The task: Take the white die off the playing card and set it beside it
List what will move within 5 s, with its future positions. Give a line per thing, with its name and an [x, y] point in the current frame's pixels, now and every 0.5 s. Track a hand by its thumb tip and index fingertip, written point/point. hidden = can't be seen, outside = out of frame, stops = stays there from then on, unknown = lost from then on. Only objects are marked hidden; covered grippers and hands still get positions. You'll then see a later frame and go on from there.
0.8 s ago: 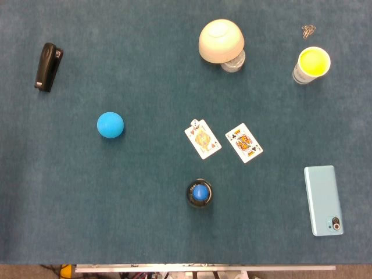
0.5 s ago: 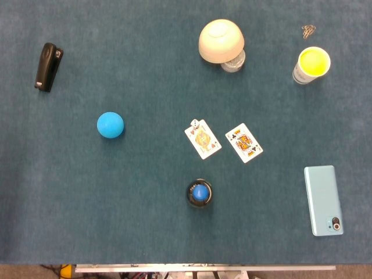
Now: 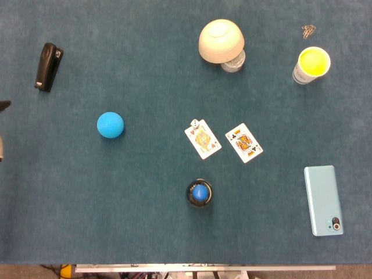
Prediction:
white die: [195, 124] [195, 124] [195, 124] [195, 124] [195, 124] [195, 124] [195, 124] [193, 123] [187, 121] [182, 120] [181, 120]
five-fingered robot hand: [0, 138]/[10, 103] [46, 128]/[69, 98] [90, 130]/[118, 107] [125, 137]/[152, 121] [150, 139]/[173, 126] [171, 139]/[193, 128] [183, 138]/[204, 128] [180, 136]/[199, 124] [171, 132]/[191, 119] [167, 129]/[187, 116] [170, 130]/[190, 117]

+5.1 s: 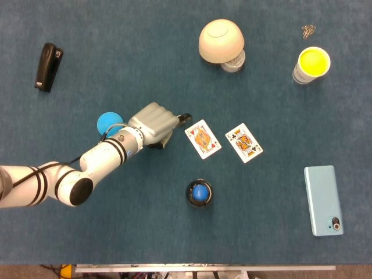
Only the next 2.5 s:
white die: [181, 120] [179, 120] [171, 123] stops
five-fingered robot hand: [171, 130]/[191, 117] [165, 129]/[184, 117] [155, 132]/[174, 118] [140, 116]/[161, 97] [75, 103]/[91, 69] outside

